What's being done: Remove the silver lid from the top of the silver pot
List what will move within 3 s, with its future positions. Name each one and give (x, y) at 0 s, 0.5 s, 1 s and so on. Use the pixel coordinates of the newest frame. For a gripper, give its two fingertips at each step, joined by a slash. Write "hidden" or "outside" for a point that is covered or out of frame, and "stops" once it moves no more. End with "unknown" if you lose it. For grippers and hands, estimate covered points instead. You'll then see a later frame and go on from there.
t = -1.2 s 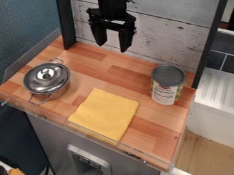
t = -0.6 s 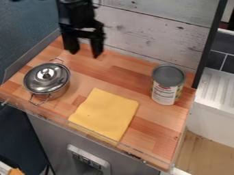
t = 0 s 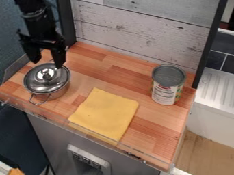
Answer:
silver pot lid: (47, 77) (47, 77) (47, 78) (58, 77) (82, 85) (106, 105) (104, 111)
black robot gripper: (35, 63)/(58, 68) (34, 75)/(57, 79) (39, 78)/(51, 81) (56, 78)/(62, 80) (81, 85)/(87, 87) (101, 103)/(107, 105) (100, 110)/(106, 112)

